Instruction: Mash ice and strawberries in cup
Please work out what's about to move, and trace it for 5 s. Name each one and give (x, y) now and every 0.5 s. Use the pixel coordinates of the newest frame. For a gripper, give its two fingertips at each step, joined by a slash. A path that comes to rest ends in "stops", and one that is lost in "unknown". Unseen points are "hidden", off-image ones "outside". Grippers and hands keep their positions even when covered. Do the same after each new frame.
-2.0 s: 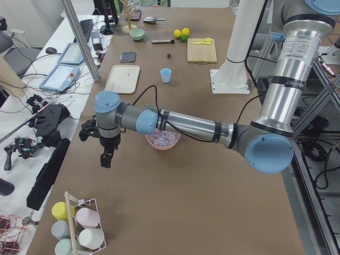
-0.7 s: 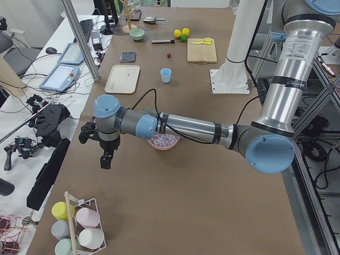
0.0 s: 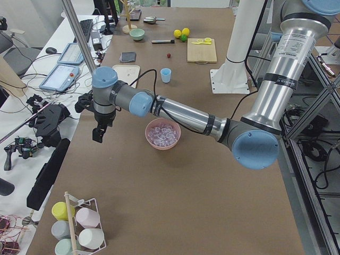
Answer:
robot's left gripper: (100, 142)/(109, 128) (116, 129)/(126, 116) (138, 125)/(148, 113) (153, 133)/(163, 123) (158, 135)/(169, 125) (162, 136)/(172, 126) (164, 138)/(174, 129) (167, 137)/(171, 133) (165, 134)/(168, 131) (157, 127)/(160, 125) (148, 105)/(151, 103)

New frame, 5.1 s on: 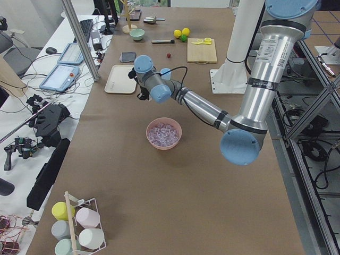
robot's left gripper: (148, 102)/(151, 100) (155, 80)/(158, 78) (163, 71)/(165, 69) (165, 69)/(167, 67) (166, 69)/(168, 67) (166, 71)/(169, 69) (163, 72)/(171, 66) (153, 77)/(162, 69) (141, 90)/(152, 82) (138, 109)/(151, 102) (142, 125)/(156, 118)

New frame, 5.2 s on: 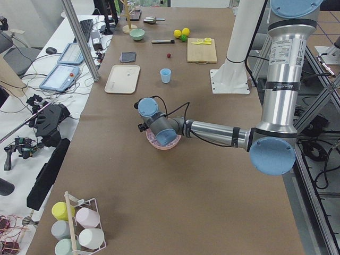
robot's left gripper: (145, 129)/(159, 122) (152, 133)/(166, 126) (155, 131)/(167, 126) (157, 130)/(168, 125) (159, 130)/(166, 127) (161, 129)/(162, 129) (159, 129)/(163, 127) (155, 132)/(168, 126) stops

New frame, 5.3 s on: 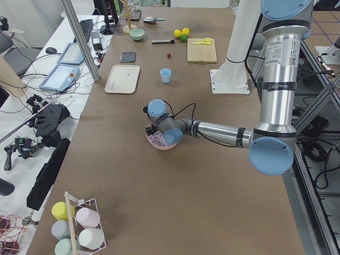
robot's left gripper: (153, 134)/(166, 128) (152, 136)/(165, 130) (151, 136)/(164, 130) (152, 135)/(165, 130) (152, 136)/(165, 131) (155, 135)/(163, 132) (158, 127)/(163, 125) (160, 124)/(160, 124) (154, 125)/(161, 122) (149, 129)/(162, 123) (146, 130)/(160, 125)

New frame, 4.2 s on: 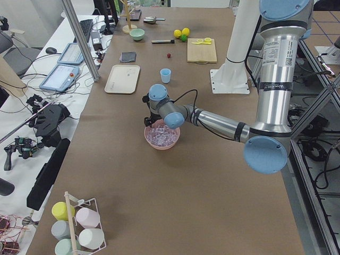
robot's left gripper: (152, 127)/(163, 121) (147, 129)/(161, 124) (147, 130)/(160, 125) (149, 131)/(162, 126) (151, 131)/(159, 128) (156, 130)/(156, 130) (157, 128)/(158, 128) (156, 129)/(160, 128) (150, 133)/(164, 127) (148, 135)/(162, 130) (150, 136)/(163, 131)

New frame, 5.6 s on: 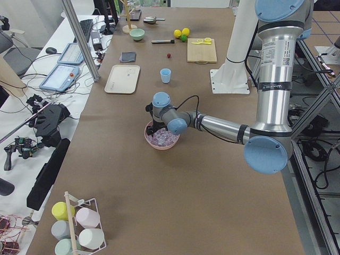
clear ice cube: (160, 133) (162, 133) (159, 127) (155, 116) (151, 105) (148, 92) (147, 77) (151, 69) hidden hidden hidden
robot's left gripper: (152, 136)/(166, 131) (154, 136)/(168, 132) (157, 136)/(166, 133) (158, 129)/(165, 127) (150, 116)/(157, 113) (141, 94)/(149, 91) (143, 77)/(149, 74) (148, 72)/(154, 68) (151, 72)/(157, 68) (158, 71)/(163, 67) (161, 73)/(166, 70)

